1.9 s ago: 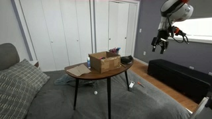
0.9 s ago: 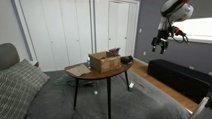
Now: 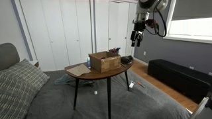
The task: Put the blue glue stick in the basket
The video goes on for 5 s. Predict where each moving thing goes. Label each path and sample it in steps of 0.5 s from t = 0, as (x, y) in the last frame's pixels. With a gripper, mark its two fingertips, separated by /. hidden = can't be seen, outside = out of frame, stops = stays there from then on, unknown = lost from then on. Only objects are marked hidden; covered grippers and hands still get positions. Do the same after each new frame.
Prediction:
gripper: (138, 47)/(133, 47) (120, 43)/(117, 44) (112, 41)/(111, 43) (111, 41)/(110, 43) (96, 42)/(98, 45) (88, 48)/(91, 51) (88, 52)/(90, 56) (88, 56)/(90, 60) (88, 57)/(89, 61) (88, 60)/(89, 63) (89, 61)/(89, 62)

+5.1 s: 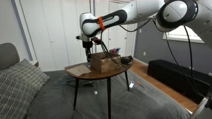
blue glue stick: (89, 61) (90, 49) (95, 44) (101, 41) (107, 37) (111, 41) (115, 45) (115, 46) (115, 47) (115, 49) (115, 50)
gripper: (89, 60)/(89, 61) (89, 50)/(90, 51) (98, 36)/(98, 36) (103, 34)/(103, 34) (107, 36)/(107, 37) (113, 41)/(113, 41) (115, 43)/(115, 44) (116, 44)/(115, 45) (115, 45)/(115, 46) stops

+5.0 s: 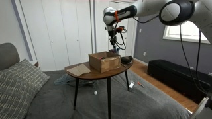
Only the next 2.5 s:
gripper: (116, 46)/(115, 48) (116, 44)/(114, 47) (116, 37)/(113, 39) (115, 30)/(112, 31) (114, 25)/(110, 26) (117, 28)/(114, 28)

